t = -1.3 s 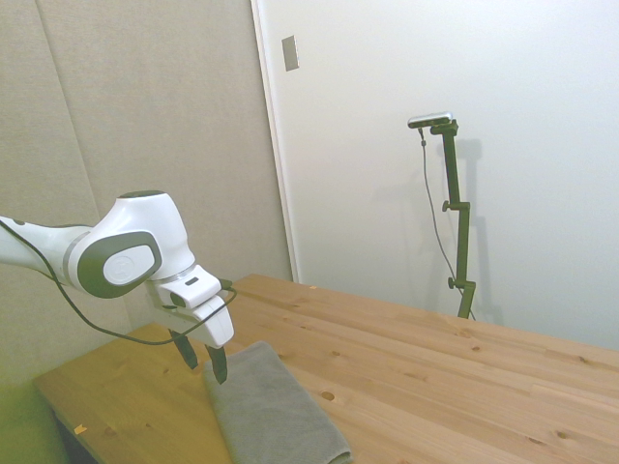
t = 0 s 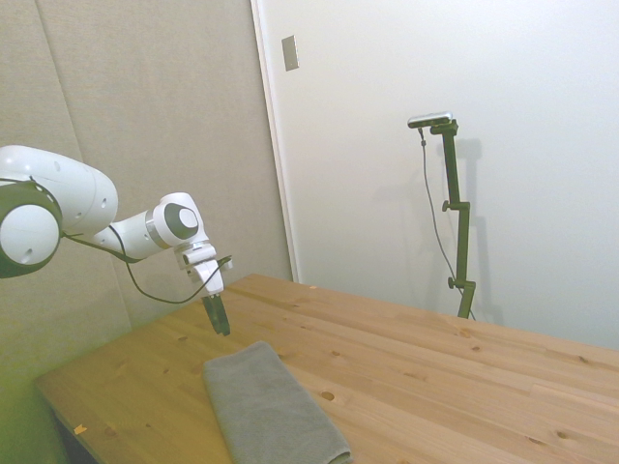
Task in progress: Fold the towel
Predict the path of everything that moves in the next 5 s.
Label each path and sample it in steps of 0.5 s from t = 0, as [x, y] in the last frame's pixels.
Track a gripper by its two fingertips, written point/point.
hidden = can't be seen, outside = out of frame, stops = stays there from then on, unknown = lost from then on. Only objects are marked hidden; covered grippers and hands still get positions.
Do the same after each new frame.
gray towel: [268, 410] [268, 410] [268, 410] [268, 410] [268, 410] [268, 410] [268, 409] [267, 405] [262, 399] [258, 394] [260, 399]
gripper: [226, 332]/[219, 330] [217, 338]/[212, 342] [224, 347]/[219, 351] [230, 357]/[227, 361] [234, 361]/[230, 364] [236, 365]/[231, 367] [236, 370]/[233, 371] [234, 363]/[233, 363] [225, 348]/[225, 348] [217, 344]/[217, 344] [229, 348]/[229, 348]

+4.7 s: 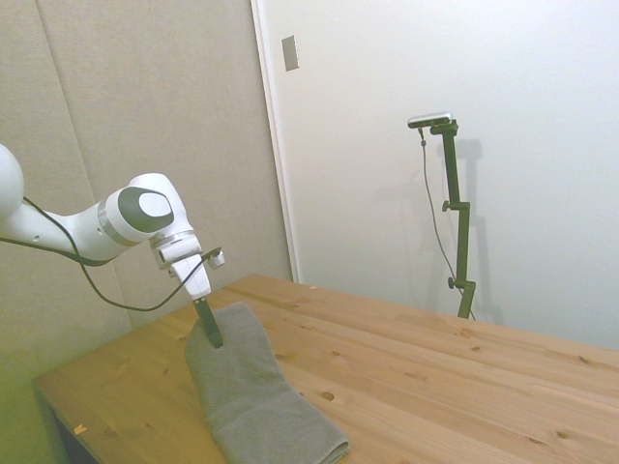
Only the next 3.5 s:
gray towel: [256, 392] [263, 403] [273, 417] [278, 427] stops
gripper: [218, 343]/[218, 343] [235, 356]/[235, 356] [261, 397]/[261, 397] [273, 426]/[273, 426] [259, 416]/[259, 416] [262, 419]/[262, 419] [254, 422]/[250, 407] [212, 424]/[207, 395]

